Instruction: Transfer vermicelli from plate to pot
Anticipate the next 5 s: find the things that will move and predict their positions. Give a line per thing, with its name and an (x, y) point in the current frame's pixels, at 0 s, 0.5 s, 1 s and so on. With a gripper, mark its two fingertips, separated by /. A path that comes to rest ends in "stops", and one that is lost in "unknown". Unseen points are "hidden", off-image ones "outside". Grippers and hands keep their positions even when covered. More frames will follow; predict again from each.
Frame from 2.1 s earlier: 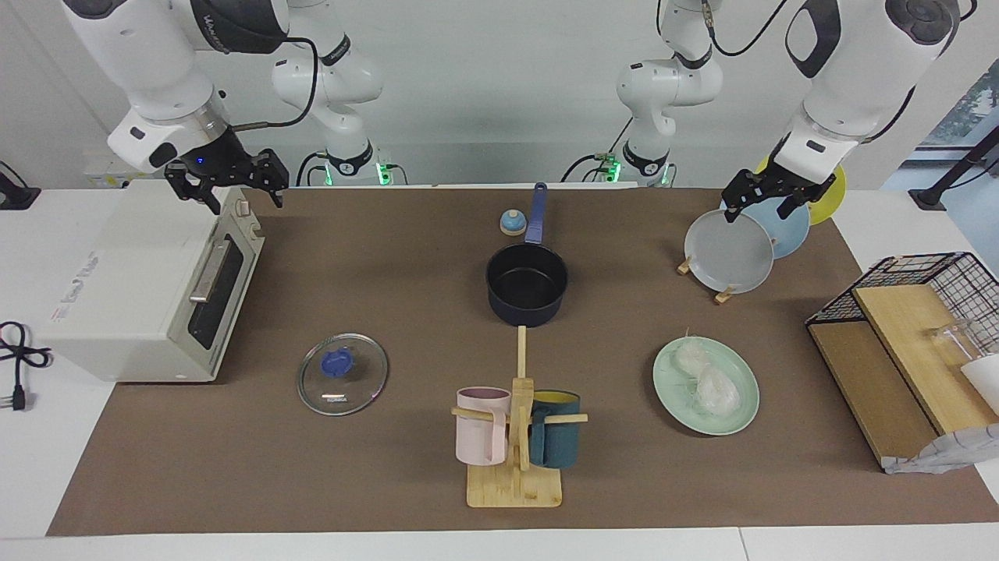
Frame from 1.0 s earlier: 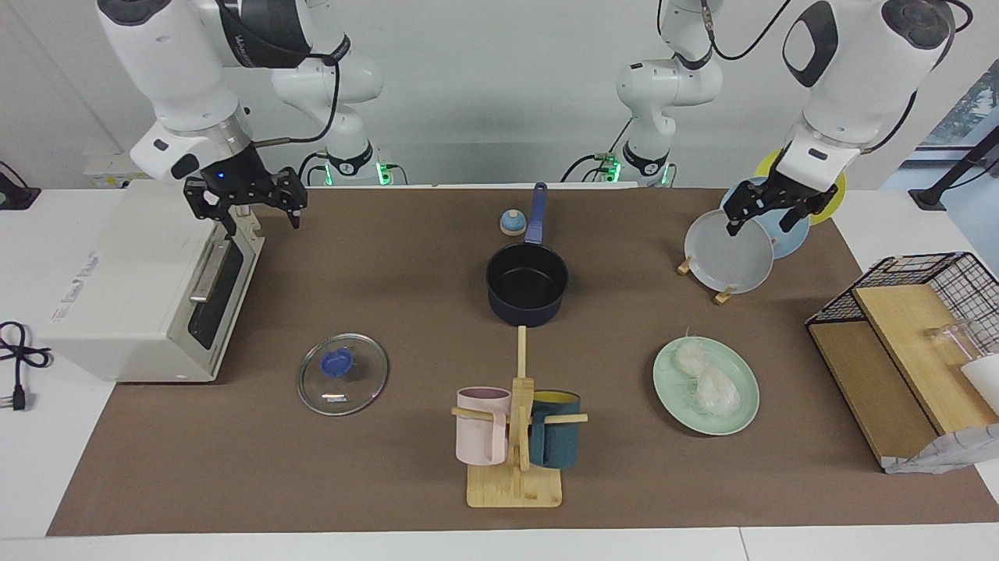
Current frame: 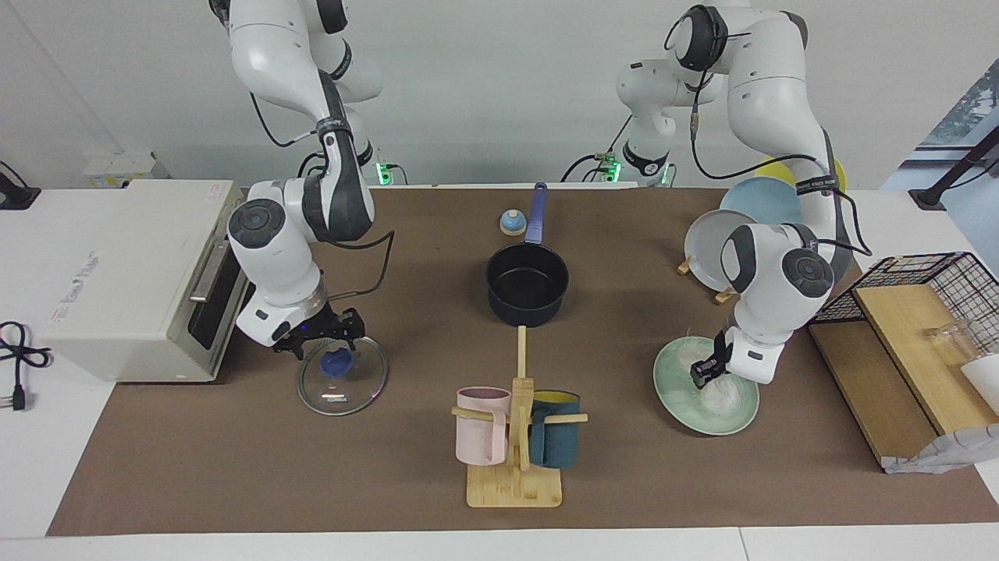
white vermicelli bundle: (709, 380) (697, 336) (583, 248) (532, 260) (526, 283) stops
glass lid with blue knob: (343, 374) (343, 374) (343, 374) (344, 374) (345, 371) (340, 337) (340, 319) (402, 298) (505, 271) (530, 272) (528, 277)
robot's left gripper: (703, 385)/(717, 379) (701, 339)/(711, 335) (582, 231)/(594, 229) (526, 256)/(536, 253) (519, 286)/(528, 283) (564, 253)/(599, 244) (708, 227)/(754, 222) (720, 233)/(768, 229) (723, 227)/(771, 223) stops
robot's right gripper: (307, 359)/(355, 350) (319, 370)/(362, 359) (321, 371)/(361, 359) (324, 371)/(356, 361) (325, 366)/(357, 355) (319, 333)/(353, 321) (335, 307)/(370, 296) (434, 274)/(469, 271) (508, 254)/(541, 253) (517, 263)/(548, 262) (515, 269)/(545, 268)

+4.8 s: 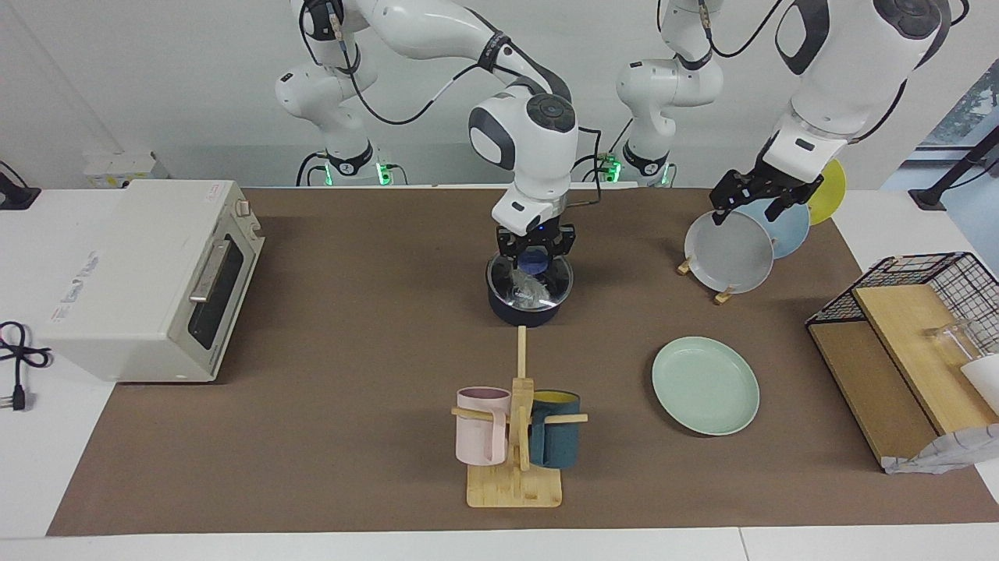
robot's right gripper: (517, 267)/(547, 266) (515, 269)/(545, 268) (515, 270)/(546, 269) (513, 271)/(544, 270) (513, 269)/(544, 269) (512, 269)/(542, 269) (512, 268)/(542, 268) (515, 266)/(545, 266) (514, 265)/(544, 265) (513, 265)/(544, 265) (481, 270)/(527, 271)

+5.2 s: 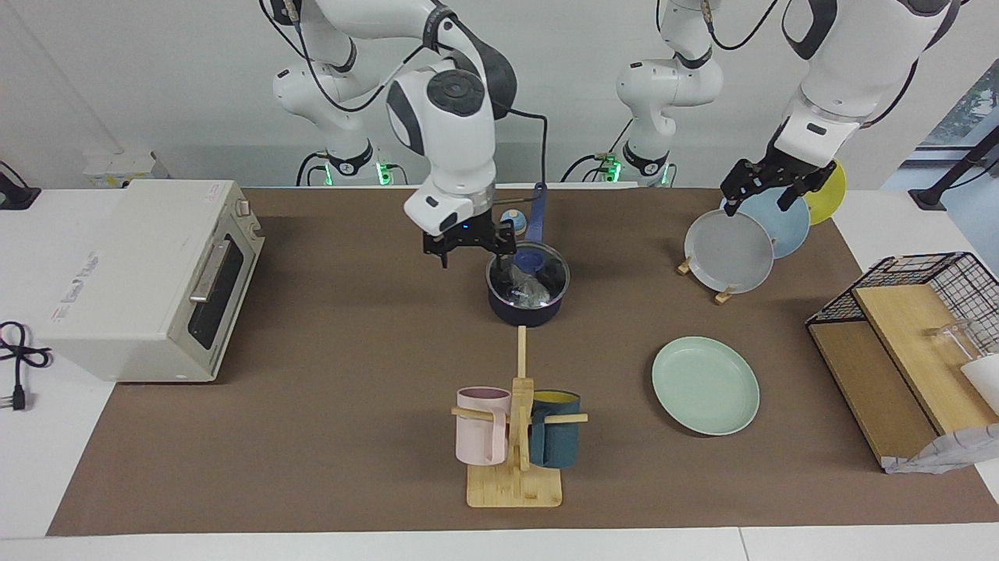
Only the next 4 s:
robot's right gripper: (448, 265)/(497, 266) (312, 224)/(369, 222) (253, 226)/(309, 224) (240, 224)/(295, 220) (227, 227)/(283, 224) (227, 227)/(283, 224) (226, 224)/(282, 221) stops

